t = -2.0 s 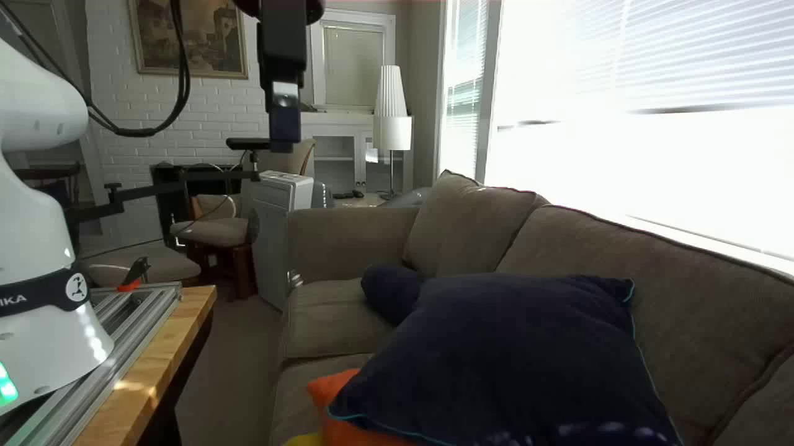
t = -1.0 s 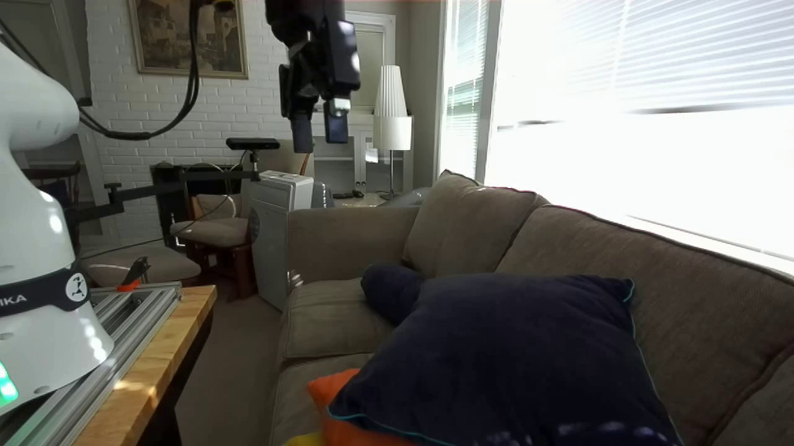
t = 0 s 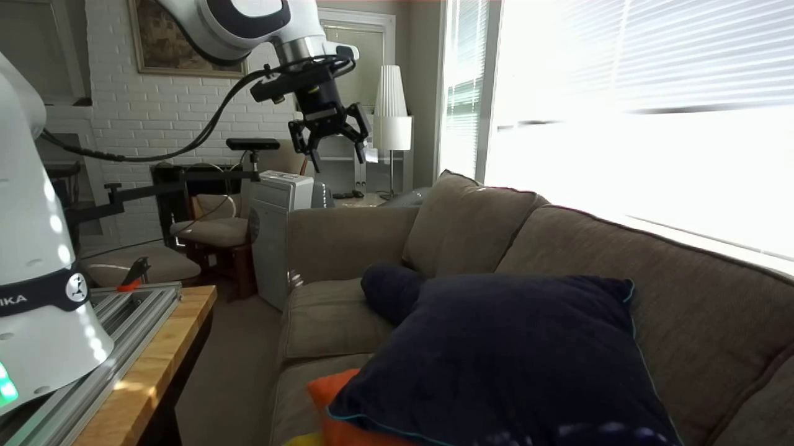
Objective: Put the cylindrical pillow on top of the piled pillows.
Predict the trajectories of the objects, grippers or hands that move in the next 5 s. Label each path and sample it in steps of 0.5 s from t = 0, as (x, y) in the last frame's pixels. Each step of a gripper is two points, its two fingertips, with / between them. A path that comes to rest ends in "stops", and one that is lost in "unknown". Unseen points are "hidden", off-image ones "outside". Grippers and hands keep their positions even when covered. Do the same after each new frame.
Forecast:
gripper: (363, 161)/(323, 170) (363, 163)/(324, 172) (367, 157)/(328, 167) (377, 171)/(343, 182) (400, 196)/(374, 208) (412, 216)/(394, 230) (417, 242)/(398, 256) (417, 245)/(398, 258) (417, 255)/(398, 268) (417, 267)/(402, 282) (433, 272)/(419, 288)

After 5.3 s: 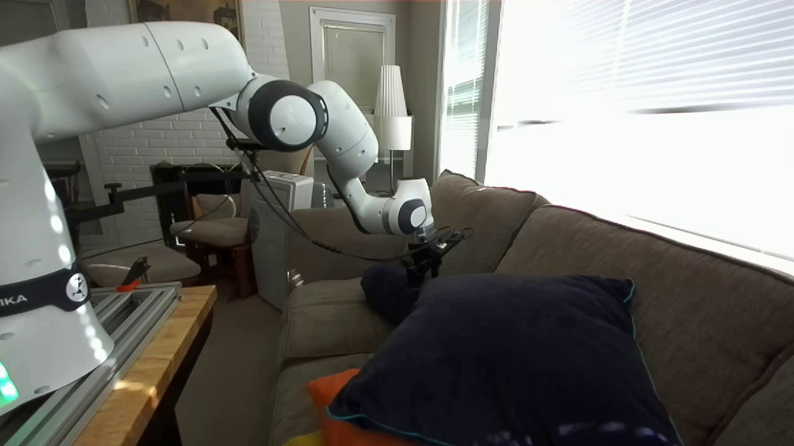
navy cylindrical pillow: (404, 299) (404, 299) (404, 299) (403, 297) (403, 293) (415, 269) (438, 232) (462, 195) (484, 173) (502, 166) (506, 168)
gripper: (435, 280)/(420, 295) (435, 284)/(418, 297) (432, 287)/(417, 299) (427, 293)/(420, 299) (424, 287)/(422, 289) (426, 247)/(424, 250) (441, 200)/(440, 203) (466, 164)/(464, 167) (486, 143)/(484, 147) (499, 135)/(495, 139) (497, 140)/(493, 145)

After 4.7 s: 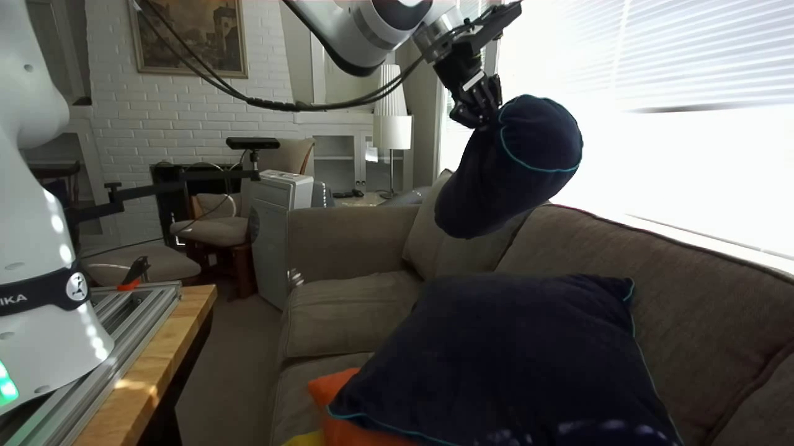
navy cylindrical pillow: (509, 165) (504, 171) (505, 183) (539, 191) (597, 194) (647, 203) (625, 239) (612, 260) stops
gripper: (500, 134)/(496, 139) (496, 142)/(492, 146) (494, 153)/(490, 157) (530, 156)/(525, 161) (585, 154)/(577, 160) (628, 162)/(618, 168) (611, 198)/(602, 203) (599, 225)/(590, 230) (595, 237)/(586, 242) (599, 233)/(572, 248) (600, 224)/(553, 248)

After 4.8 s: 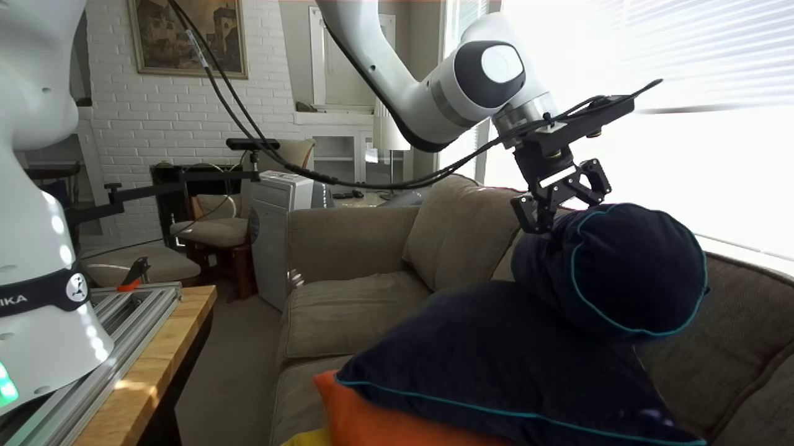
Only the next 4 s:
navy cylindrical pillow: (609, 270) (612, 264) (668, 326) (696, 330) stops
gripper: (600, 227)/(560, 250) (599, 212)/(551, 235) (599, 178)/(552, 204) (596, 161)/(545, 187) (576, 151)/(522, 173) (551, 137)/(497, 155) (556, 127)/(503, 153) (525, 139)/(481, 158) (512, 141)/(481, 150)

